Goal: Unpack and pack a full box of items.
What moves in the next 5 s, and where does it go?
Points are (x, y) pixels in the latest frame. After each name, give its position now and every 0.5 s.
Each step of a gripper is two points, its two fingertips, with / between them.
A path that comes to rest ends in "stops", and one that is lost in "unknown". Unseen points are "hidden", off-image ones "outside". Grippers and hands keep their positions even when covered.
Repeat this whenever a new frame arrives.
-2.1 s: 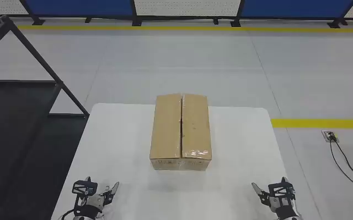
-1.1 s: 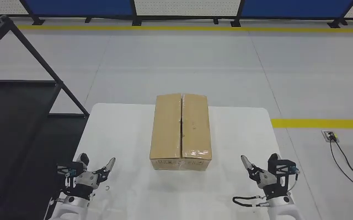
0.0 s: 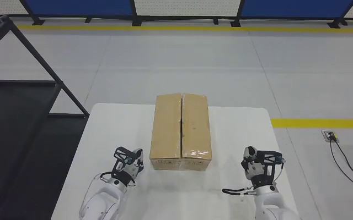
brown cardboard box: (181, 133) (187, 133) (192, 134) (194, 134) (194, 134) (194, 134) (192, 134) (190, 135) stops
robot's left gripper: (142, 149)/(142, 150) (160, 158)/(161, 158) (187, 169)/(187, 169) (106, 135)/(124, 139) (71, 136)/(104, 134) (87, 108)/(118, 104) (87, 109)/(118, 106) (91, 109)/(122, 106) (100, 104)/(130, 106) (116, 97)/(143, 106) (121, 98)/(148, 109)
robot's right gripper: (246, 147)/(246, 147) (247, 151)/(273, 153) (260, 162)/(294, 164) (247, 157)/(281, 154) (237, 159)/(272, 150) (231, 135)/(250, 140) (226, 126)/(243, 134) (214, 117)/(230, 126) (221, 121)/(232, 128) (248, 142)/(259, 146) (244, 148)/(257, 152)

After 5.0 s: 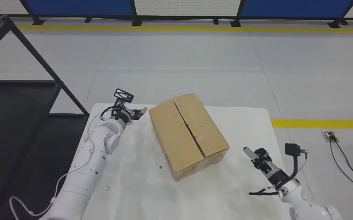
brown cardboard box: (188, 136) (191, 137) (192, 139) (190, 136) (187, 132) (185, 130) (184, 128) (188, 131) (191, 135) (195, 138) (198, 141)
clear packing tape strip: hidden hidden hidden hidden hidden hidden hidden hidden hidden (164, 108) (159, 113)
robot's left gripper: (121, 98)/(148, 109) (132, 98)/(156, 113) (128, 100)/(153, 114) (110, 103)/(139, 108) (102, 107)/(132, 110) (102, 109)/(132, 113) (115, 99)/(143, 109) (126, 102)/(151, 116) (130, 110)/(155, 125) (136, 119)/(160, 136) (142, 129)/(165, 151)
robot's right gripper: (244, 148)/(257, 152) (243, 156)/(258, 159) (236, 170)/(250, 169) (214, 164)/(225, 164) (213, 143)/(222, 149) (216, 121)/(223, 134) (233, 139)/(240, 145) (236, 142)/(244, 148) (234, 138)/(245, 145) (234, 132)/(242, 140) (231, 124)/(240, 133)

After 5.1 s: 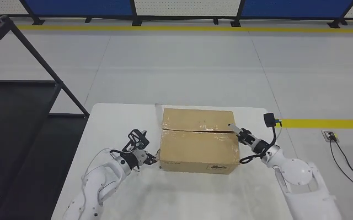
brown cardboard box: (199, 141) (196, 142) (192, 142) (189, 142) stops
clear packing tape strip: (158, 114) (157, 114) (156, 113) (155, 113) (155, 113) (154, 113) (147, 114) (136, 114) (125, 110) (141, 113) (142, 110)
robot's left gripper: (143, 130)/(166, 154) (91, 115)/(122, 120) (110, 117)/(138, 128) (112, 116)/(139, 129) (129, 105)/(151, 123) (136, 100)/(157, 119) (120, 95)/(150, 105) (101, 98)/(134, 101) (82, 110)/(118, 108) (99, 117)/(131, 123) (123, 109)/(149, 124)
robot's right gripper: (229, 125)/(238, 133) (222, 130)/(230, 135) (242, 126)/(245, 133) (242, 131)/(246, 137) (246, 132)/(250, 140) (252, 134)/(255, 142) (250, 133)/(253, 140) (248, 132)/(252, 138) (241, 130)/(245, 134) stops

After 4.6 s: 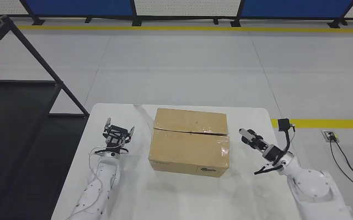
clear packing tape strip: (143, 113) (142, 109) (138, 104) (142, 113) (136, 107) (127, 106) (116, 111) (110, 119) (109, 128) (111, 136) (113, 144)
robot's left gripper: (105, 118)/(135, 127) (124, 106)/(150, 120) (115, 98)/(145, 106) (125, 107)/(150, 121) (127, 102)/(152, 115) (107, 97)/(139, 104) (95, 106)/(130, 108) (82, 120)/(118, 117) (79, 133)/(115, 127) (77, 142)/(113, 141) (66, 153)/(103, 156)

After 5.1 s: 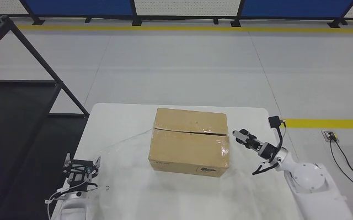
clear packing tape strip: (114, 145) (113, 146) (121, 145) (127, 145) (129, 145) (132, 144) (137, 141) (141, 122) (133, 114) (124, 117) (127, 133)
robot's left gripper: (63, 155)/(101, 158) (45, 166)/(87, 168) (29, 169)/(76, 169) (66, 150)/(104, 161) (97, 128)/(126, 145) (114, 127)/(137, 149) (129, 121)/(149, 144) (126, 108)/(151, 126) (101, 103)/(132, 113) (75, 110)/(110, 113) (56, 132)/(92, 127)

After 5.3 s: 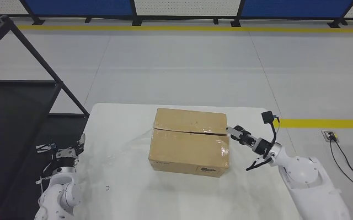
clear packing tape strip: (128, 142) (130, 142) (131, 142) (132, 142) (136, 136) (138, 128) (133, 131) (128, 134) (130, 134) (133, 127) (133, 117)
robot's left gripper: (51, 143)/(85, 134) (107, 135)/(132, 152) (114, 119)/(139, 133) (114, 124)/(137, 142) (128, 121)/(150, 139) (111, 107)/(139, 117) (82, 110)/(113, 109) (64, 124)/(94, 116) (115, 127)/(137, 145) (115, 114)/(140, 127) (101, 104)/(130, 108)
robot's right gripper: (227, 129)/(234, 131) (228, 131)/(234, 133) (234, 133)/(239, 135) (235, 133)/(240, 136) (233, 133)/(239, 136) (236, 132)/(241, 136) (233, 123)/(239, 128) (228, 126)/(235, 129) (230, 130)/(237, 133) stops

